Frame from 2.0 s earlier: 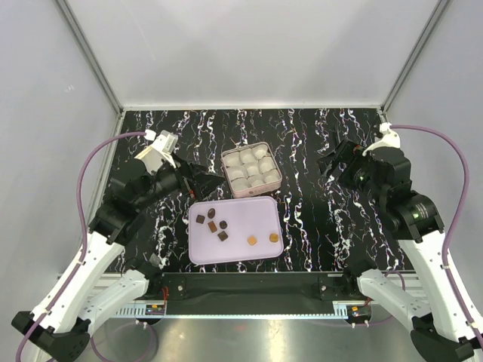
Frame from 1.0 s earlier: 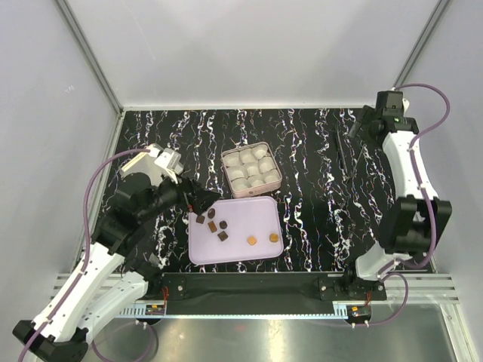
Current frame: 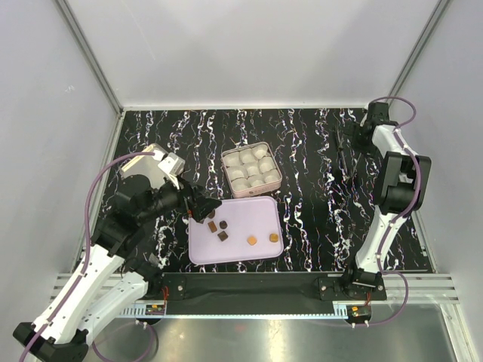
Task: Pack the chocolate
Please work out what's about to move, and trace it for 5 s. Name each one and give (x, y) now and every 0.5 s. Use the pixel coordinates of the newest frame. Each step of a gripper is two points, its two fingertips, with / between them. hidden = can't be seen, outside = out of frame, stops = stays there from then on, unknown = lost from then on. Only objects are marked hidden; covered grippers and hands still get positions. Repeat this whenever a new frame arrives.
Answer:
metal tongs: (347, 156) (347, 156) (348, 156) (349, 155) (352, 147) (345, 148) (312, 183) (305, 220) (293, 235) (294, 237) (295, 243)
robot's left gripper: (204, 188)/(221, 200) (204, 188)/(221, 200) (204, 188)/(221, 200) (203, 187)/(221, 200) (203, 187)/(220, 199) (202, 186)/(220, 198) (198, 184)/(218, 195) (195, 184)/(215, 193) stops
robot's right gripper: (341, 150)/(362, 156) (339, 153)/(359, 158) (341, 154)/(359, 157) (344, 152)/(359, 155) (349, 149)/(360, 153) (332, 141)/(343, 143) (304, 184)/(313, 184) (301, 225)/(310, 225) (289, 240)/(298, 236) (290, 242)/(299, 238) (291, 248)/(301, 245)

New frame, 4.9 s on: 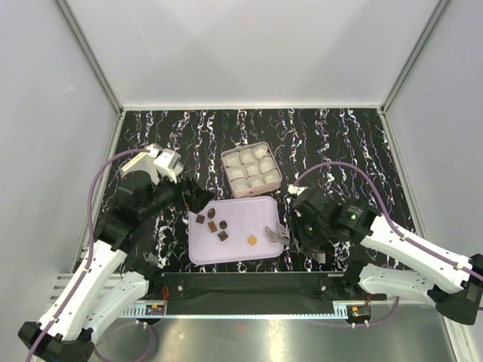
metal tongs: (295, 243) (295, 245) (295, 248) (293, 248) (286, 236) (277, 222) (271, 174) (275, 152) (271, 152) stops
golden caramel chocolate: (274, 238) (274, 238) (274, 237) (272, 236) (265, 224) (258, 209) (256, 157) hidden hidden hidden (260, 155)
robot's right gripper: (291, 248)/(301, 245) (292, 251)/(302, 247) (291, 254)/(301, 251) (291, 254)/(299, 252) (273, 221)/(280, 219) (274, 224)/(281, 222) (268, 182)/(275, 180) (274, 155)/(281, 154) (268, 155)/(274, 154) (267, 160)/(276, 159) (265, 160)/(275, 157)

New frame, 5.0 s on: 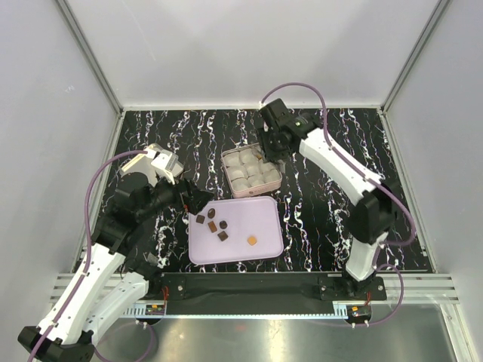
metal tongs: (269, 155) (277, 213) (278, 232) (277, 243) (277, 248) (276, 251) (275, 253) (275, 250) (270, 241) (260, 237) (254, 236)
light orange chocolate: (252, 241) (252, 241) (252, 241) (252, 241) (252, 241) (252, 241) (252, 241) (249, 235) (236, 226) (224, 221) (224, 221)
robot's left gripper: (193, 184)/(213, 193) (193, 184)/(213, 193) (190, 184)/(211, 191) (187, 182)/(209, 189) (188, 182)/(209, 189) (188, 183)/(209, 189) (188, 183)/(209, 189) (188, 183)/(209, 189) (187, 182)/(209, 189) (187, 182)/(208, 188) (167, 185)/(192, 184)
robot's right gripper: (265, 162)/(275, 159) (273, 225)/(282, 220) (276, 239)/(284, 234) (274, 250)/(283, 244) (274, 255)/(283, 250) (273, 258)/(281, 253) (273, 260)/(281, 255) (276, 259)/(282, 255) (266, 242)/(272, 239) (251, 239)/(260, 233) (241, 238)/(250, 231)

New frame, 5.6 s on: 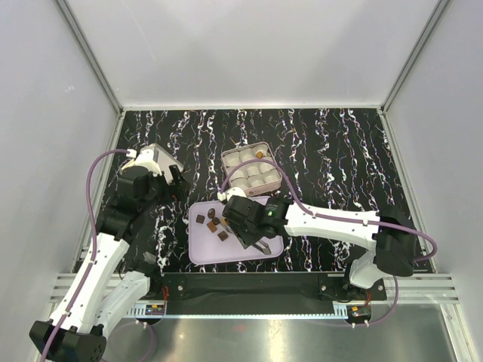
metal tongs: (246, 235) (249, 229) (253, 223) (257, 188) (260, 162) (260, 161) (256, 173) (247, 211) (246, 237) (245, 247) (244, 242)
light orange chocolate: (224, 221) (228, 213) (231, 205) (240, 172) (247, 149) (248, 151) (250, 158) hidden (250, 159) stops
robot's right gripper: (243, 240)/(251, 234) (244, 240)/(249, 235) (251, 226)/(257, 222) (269, 167)/(275, 165) (256, 165)/(262, 163) (257, 164)/(265, 161) (257, 165)/(265, 162) (246, 221)/(255, 214) (240, 245)/(251, 237) (241, 254)/(251, 246) (244, 246)/(250, 241)

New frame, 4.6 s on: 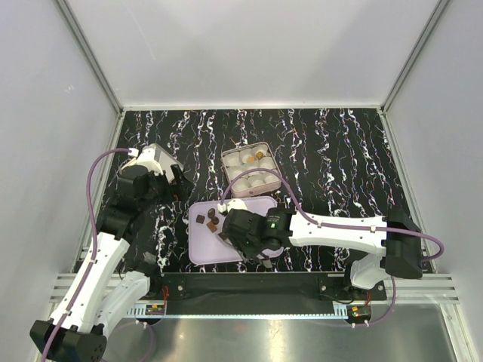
metal tongs: (244, 249) (244, 241) (247, 204) (250, 167) (246, 162) (244, 165) (245, 167) (245, 178) (238, 222) (232, 236) (234, 242)
dark square chocolate: (223, 236) hidden hidden (236, 143) (233, 150) (232, 159) stops
robot's right gripper: (242, 254)/(251, 247) (243, 244)/(250, 239) (266, 190)/(273, 187) (252, 165)/(257, 162) (243, 167)/(249, 164) (242, 169)/(249, 166) (244, 170)/(253, 166) (239, 184)/(247, 179) (233, 234)/(242, 227) (230, 243)/(239, 236) (232, 249)/(240, 243)

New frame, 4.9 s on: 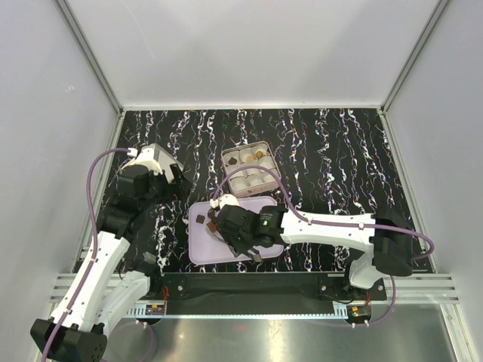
metal tongs: (234, 241) (237, 239) (262, 191) (278, 168) (277, 170) (276, 172) (274, 172) (258, 180) (245, 221) (240, 228) (243, 229)
brown rectangular chocolate: (212, 226) (215, 222) (242, 170) (266, 154) (265, 157) (265, 161) (266, 167) hidden (266, 167) stops
robot's right gripper: (232, 248)/(241, 242) (237, 246)/(242, 242) (272, 184)/(278, 182) (276, 172)/(281, 170) (275, 173)/(280, 171) (277, 178)/(283, 176) (275, 176)/(284, 173) (249, 188)/(258, 183) (243, 230)/(252, 223) (238, 236)/(246, 228) (240, 235)/(246, 230)

